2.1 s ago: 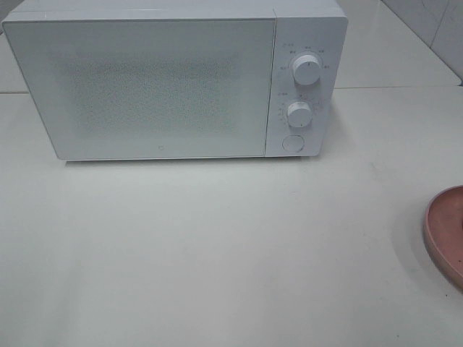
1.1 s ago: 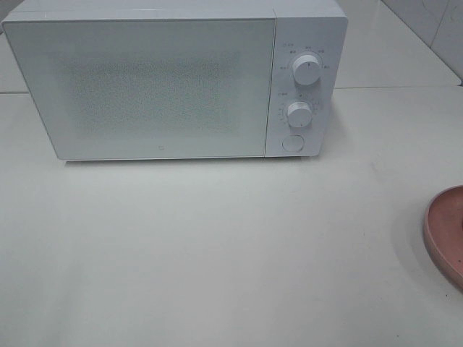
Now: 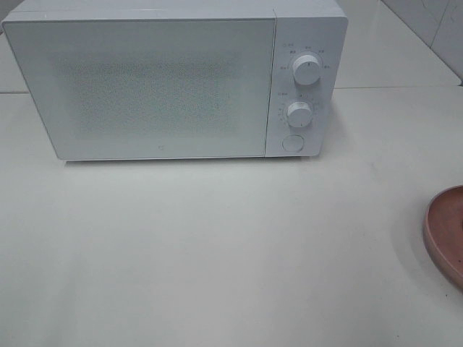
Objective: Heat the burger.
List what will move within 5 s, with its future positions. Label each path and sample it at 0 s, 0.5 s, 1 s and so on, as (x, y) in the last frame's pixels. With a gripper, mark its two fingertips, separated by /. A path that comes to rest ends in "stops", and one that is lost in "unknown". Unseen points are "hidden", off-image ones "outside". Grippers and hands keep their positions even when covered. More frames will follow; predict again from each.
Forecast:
black robot gripper: outside (433, 64)/(428, 74) (396, 80)/(392, 87) (360, 96)/(355, 100) (341, 108)/(338, 112) (334, 117)/(334, 121) (329, 128)/(332, 133) (331, 143)/(332, 150) (327, 161)/(329, 168) (317, 164)/(318, 171) (300, 153)/(302, 159)

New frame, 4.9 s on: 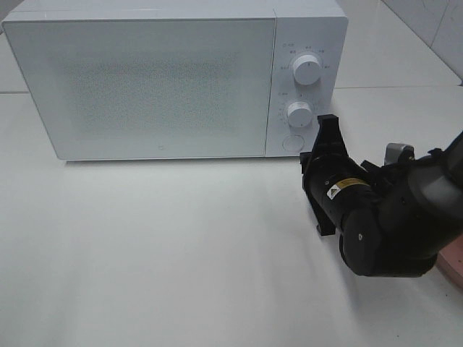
white microwave door: (150, 89) (150, 89) (150, 89) (150, 89) (146, 102) (134, 123) (91, 156) (50, 178) (46, 179) stops
black robot gripper: (304, 154)/(305, 160) (286, 150)/(287, 156) (290, 139)/(291, 145) (290, 139)/(291, 145) (290, 139)/(291, 145) (290, 139)/(291, 145) (290, 138)/(290, 144) (288, 140)/(289, 145) (288, 156)/(289, 161) (284, 166)/(281, 171) (311, 184)/(308, 189)

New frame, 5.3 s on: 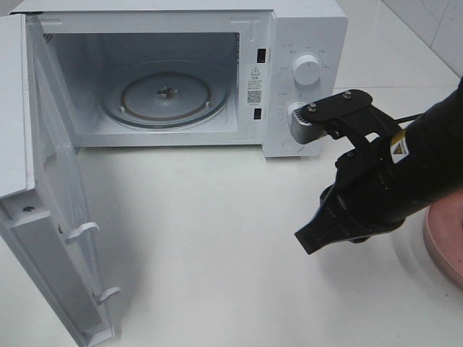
black robot gripper: (327, 195)/(324, 200) (368, 205)/(402, 235) (409, 201)/(454, 220) (445, 206)/(462, 220) (430, 235)/(461, 227) (416, 261)/(458, 233) (406, 269)/(452, 239) (414, 270)/(449, 245) (434, 267)/(448, 251) (450, 260)/(457, 245) (456, 250)/(462, 236)

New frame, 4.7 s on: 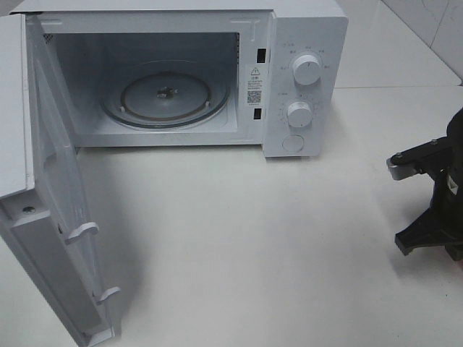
pink plate: (462, 226) hidden hidden hidden (403, 191) (354, 192) (297, 196) (258, 192) (247, 178) (247, 187) (233, 181)
burger: hidden hidden hidden hidden (398, 160) (338, 162) (271, 171) (229, 168) (218, 154) (218, 165) (205, 158)
black robot gripper: (457, 256)/(462, 241) (456, 247)/(462, 232) (441, 245)/(447, 230) (427, 243)/(432, 228) (410, 237)/(415, 222) (377, 231)/(380, 214) (332, 230)/(332, 213) (304, 225)/(303, 208) (302, 200)/(302, 184) (309, 206)/(310, 190) (299, 199)/(301, 183)

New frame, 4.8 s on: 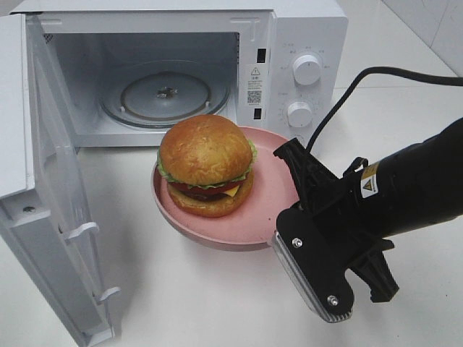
pink plate: (235, 188) (229, 171) (209, 153) (191, 142) (182, 124) (176, 127) (171, 116) (166, 107) (164, 102) (163, 98) (161, 94)
burger: (206, 166) (203, 147) (187, 129) (173, 119) (166, 100) (158, 108) (154, 96) (150, 86) (147, 80) (145, 74) (143, 70)
black robot gripper: (302, 205)/(304, 189) (295, 190)/(297, 174) (266, 171)/(268, 155) (241, 156)/(242, 142) (223, 137)/(224, 124) (209, 138)/(211, 125) (199, 127)/(200, 115) (190, 117)/(192, 105) (186, 113)/(188, 101) (182, 108)/(184, 97) (178, 104)/(180, 93)

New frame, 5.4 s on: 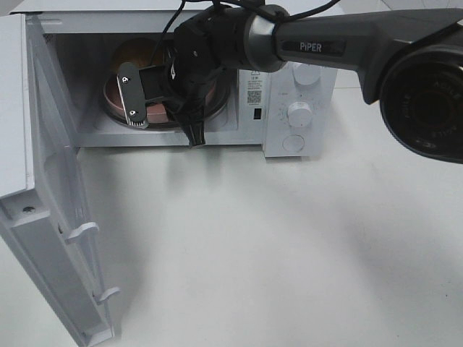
black robot gripper: (175, 102)/(176, 91) (179, 111)/(178, 85) (184, 120)/(180, 80) (198, 132)/(195, 82) (220, 143)/(226, 94) (276, 151)/(292, 110) (366, 178)/(392, 140) outside outside outside outside

